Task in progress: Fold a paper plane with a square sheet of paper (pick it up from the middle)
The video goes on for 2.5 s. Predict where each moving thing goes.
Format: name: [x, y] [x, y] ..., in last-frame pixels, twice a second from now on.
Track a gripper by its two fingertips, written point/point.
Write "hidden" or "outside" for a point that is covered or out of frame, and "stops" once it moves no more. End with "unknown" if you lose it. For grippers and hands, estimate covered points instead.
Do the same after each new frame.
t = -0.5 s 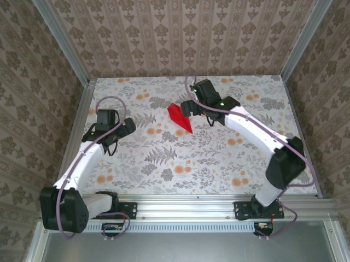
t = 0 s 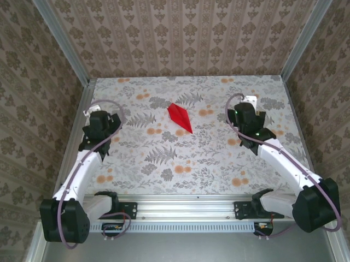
robot's left gripper: [93, 126]/[112, 118] [93, 135]/[113, 129] [100, 128]/[119, 125] [105, 127]/[124, 126] [107, 124]/[125, 124] [107, 124]/[125, 124]
robot's right gripper: [234, 111]/[256, 113] [246, 129]/[266, 134] [239, 120]/[258, 123] [235, 121]/[254, 123] stops

